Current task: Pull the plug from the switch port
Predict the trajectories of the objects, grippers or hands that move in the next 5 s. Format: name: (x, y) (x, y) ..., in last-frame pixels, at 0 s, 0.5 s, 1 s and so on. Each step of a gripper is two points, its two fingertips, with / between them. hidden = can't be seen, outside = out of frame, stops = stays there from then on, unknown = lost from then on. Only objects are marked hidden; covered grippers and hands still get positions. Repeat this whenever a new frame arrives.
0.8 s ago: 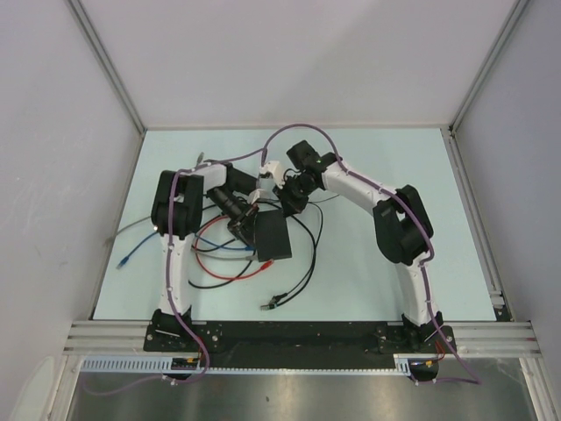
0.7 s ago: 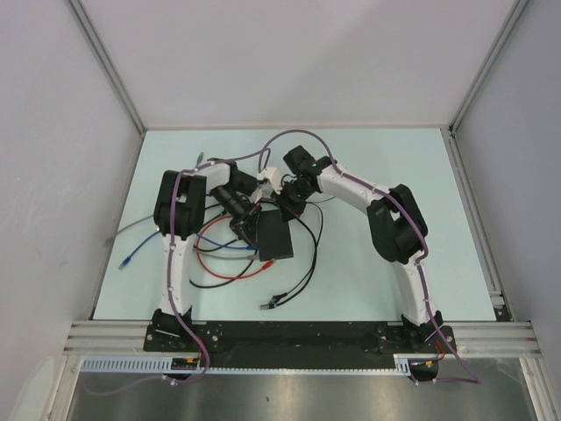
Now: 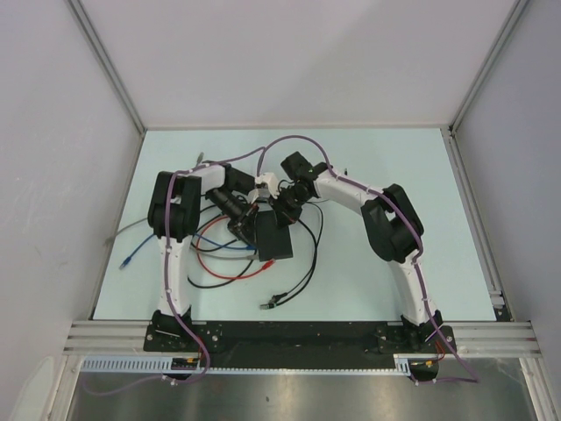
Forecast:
black network switch: (273, 234) (268, 233) (270, 235) (269, 237) (270, 236) (272, 235) (272, 235) (280, 233) (299, 227) (304, 224) (304, 224)
blue ethernet cable: (182, 240) (180, 238) (180, 240) (178, 242) (180, 229) (186, 214) stops
black power cord: (305, 244) (305, 244) (305, 244) (305, 244) (305, 244) (305, 244) (305, 244) (306, 241) (312, 232) (316, 227) (316, 227)
robot's left gripper: (254, 247)/(254, 247) (250, 243)/(250, 243) (252, 250)/(252, 250) (249, 249)/(249, 249) (251, 241)/(251, 241) (241, 195)/(244, 195) (243, 192)/(250, 192) (257, 236)/(257, 236) (288, 227)/(289, 227) (253, 167)/(267, 173) (204, 99)/(231, 103)
robot's right gripper: (278, 229)/(278, 229) (276, 228)/(276, 228) (277, 229)/(277, 229) (277, 228)/(277, 228) (279, 227)/(279, 227) (280, 226)/(280, 226) (280, 225)/(280, 225) (292, 214)/(292, 214) (296, 217)/(296, 217) (307, 171)/(328, 157) (345, 112)/(375, 109)

